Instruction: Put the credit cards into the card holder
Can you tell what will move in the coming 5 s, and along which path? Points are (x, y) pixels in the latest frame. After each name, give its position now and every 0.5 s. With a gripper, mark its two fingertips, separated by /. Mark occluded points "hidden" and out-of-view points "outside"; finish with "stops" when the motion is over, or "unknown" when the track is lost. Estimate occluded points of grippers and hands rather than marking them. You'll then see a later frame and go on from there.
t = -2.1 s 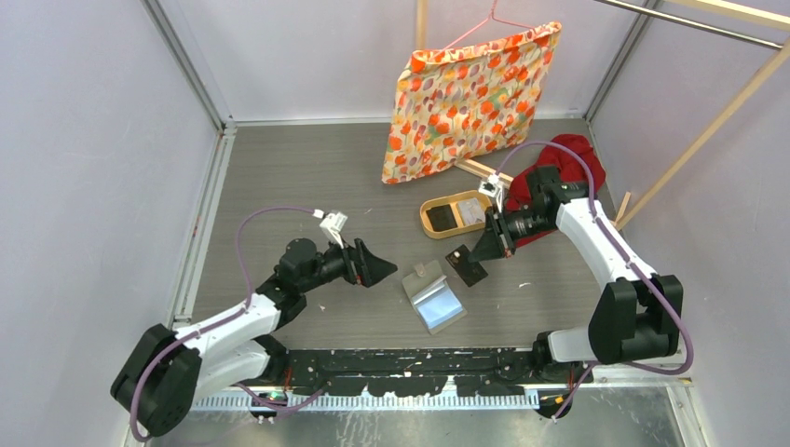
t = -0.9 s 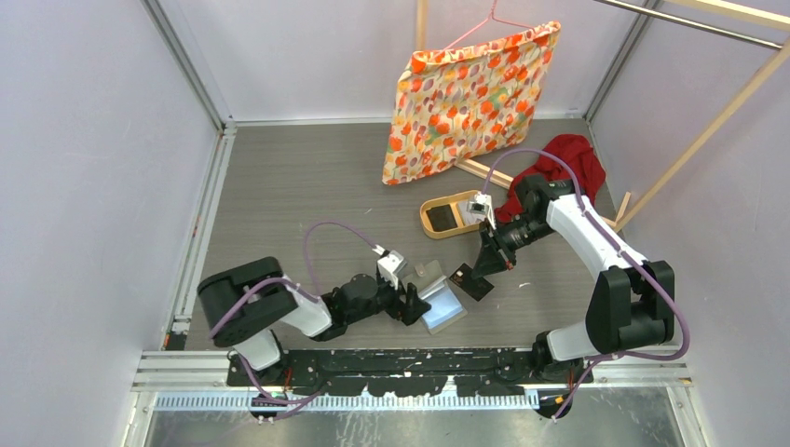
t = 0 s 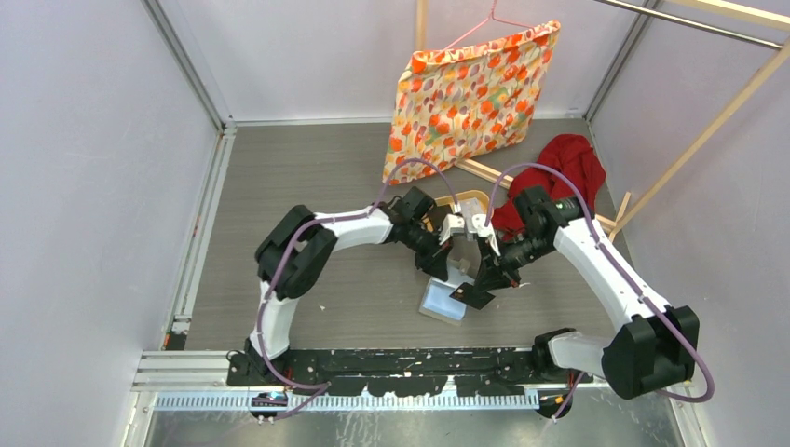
black credit card: (473, 295) (464, 294) (451, 294) (449, 294) (455, 293) (455, 289) (449, 283) (443, 279) (441, 277) stops
robot's left gripper: (448, 280)/(448, 281) (430, 259)/(436, 272) (384, 289)/(394, 293) (412, 308)/(420, 308) (432, 315)/(441, 313) (414, 294)/(425, 290) (408, 290)/(421, 289) (414, 282)/(425, 282) stops
robot's right gripper: (473, 289)/(473, 289) (471, 286)/(471, 286) (449, 303)/(449, 303) (447, 276)/(447, 276) (458, 281)/(458, 281) (452, 286)/(452, 286) (449, 276)/(449, 276) (447, 270)/(447, 270) (446, 270)/(446, 270) stops

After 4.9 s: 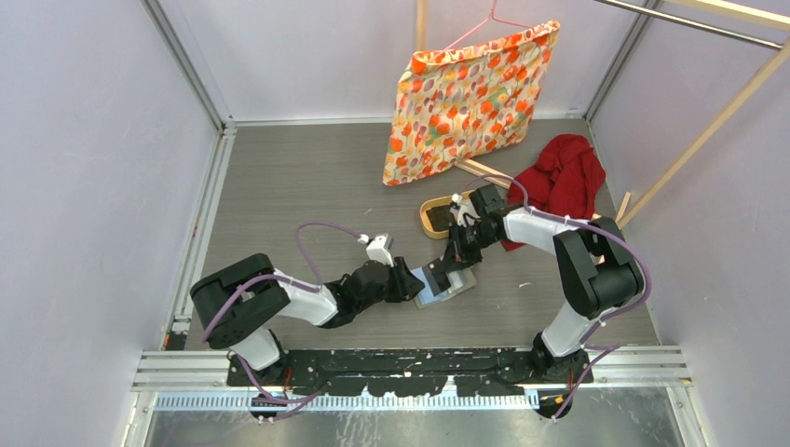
black credit card: (437, 277) (436, 279) (439, 282) (438, 283) (435, 286) (434, 287) (433, 289) stops
robot's left gripper: (413, 284)/(423, 283) (410, 285)/(421, 285) (406, 284)/(416, 283) (407, 288)/(416, 287) (409, 288)/(418, 288) (410, 288)/(418, 288) (409, 282)/(418, 282) (391, 280)/(413, 280) (407, 290)/(419, 289) (416, 299)/(423, 298) (417, 300)/(425, 299)
robot's right gripper: (441, 272)/(441, 272) (439, 274)/(440, 274) (441, 277)/(445, 277) (441, 276)/(447, 276) (436, 282)/(441, 281) (431, 283)/(439, 282) (436, 283)/(445, 278) (446, 281)/(446, 281) (444, 283)/(444, 283) (437, 284)/(438, 283) (440, 289)/(440, 288)

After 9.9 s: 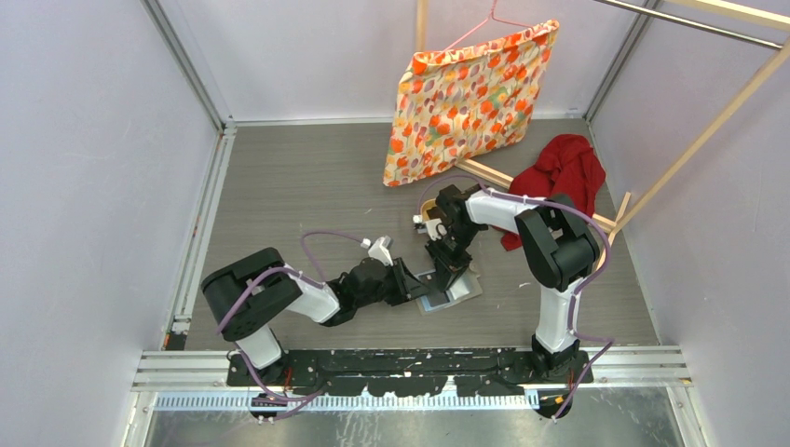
black credit card: (433, 289) (436, 287) (432, 289) (432, 289) (431, 279) (438, 281) (445, 283) stops
robot's left gripper: (425, 291)/(430, 289) (426, 291)/(427, 290) (421, 289)/(421, 289) (421, 289)/(423, 288) (435, 287)/(441, 285) (445, 280)/(452, 278) (445, 282)/(452, 279) (432, 261)/(441, 262) (361, 191)/(393, 199) (351, 203)/(383, 219) (351, 201)/(383, 218)
robot's right gripper: (441, 290)/(444, 288) (442, 285)/(446, 284) (439, 277)/(443, 275) (443, 283)/(444, 282) (441, 286)/(443, 285) (449, 272)/(451, 272) (468, 246)/(471, 245) (461, 214)/(476, 201) (437, 218)/(457, 209) stops

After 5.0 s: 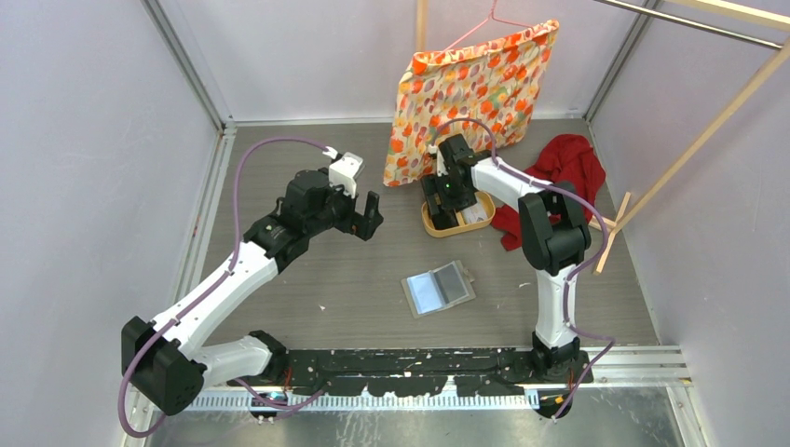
robot's left gripper: (351, 201)/(382, 218) (351, 202)/(383, 219) (351, 202)/(383, 219) (351, 202)/(383, 219) (362, 208)/(391, 224) (399, 226)/(418, 225) (426, 222)/(439, 219) (435, 220)/(444, 219) (439, 222)/(445, 221) stops
robot's right gripper: (432, 217)/(456, 211) (436, 216)/(456, 210) (437, 216)/(454, 210) (438, 208)/(455, 204) (440, 207)/(456, 206) (439, 201)/(453, 204) stops

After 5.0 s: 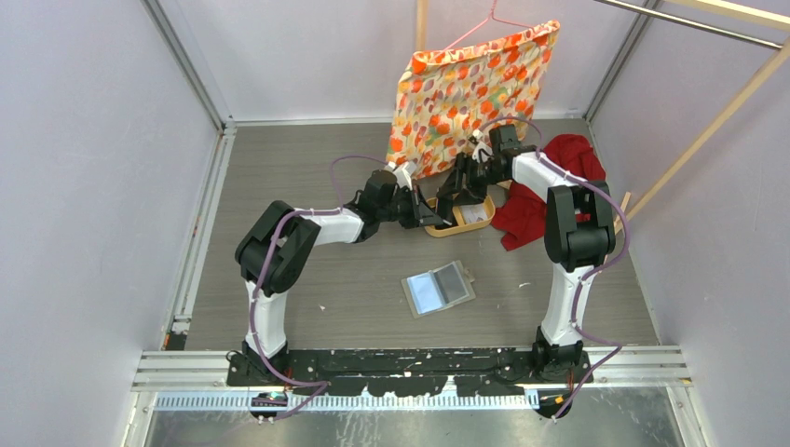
black credit card: (446, 212) (447, 211) (449, 210) (459, 205) (460, 204) (464, 200) (454, 209) (442, 218) (437, 235) (432, 257) (428, 278)
robot's left gripper: (442, 222)/(443, 222) (443, 223)/(443, 222) (443, 223)/(443, 223) (444, 225)/(444, 225) (443, 223)/(444, 222) (437, 220)/(444, 218) (424, 221)/(437, 218) (431, 224)/(449, 223) (436, 224)/(441, 224) (430, 242)/(430, 242) (422, 286)/(423, 286)
robot's right gripper: (440, 197)/(453, 204) (443, 198)/(456, 206) (445, 197)/(458, 206) (456, 192)/(469, 201) (457, 192)/(470, 201) (460, 189)/(472, 198) (459, 189)/(470, 197) (439, 205)/(450, 209) (436, 211)/(447, 213) (439, 221)/(454, 215) (454, 274)/(465, 255)

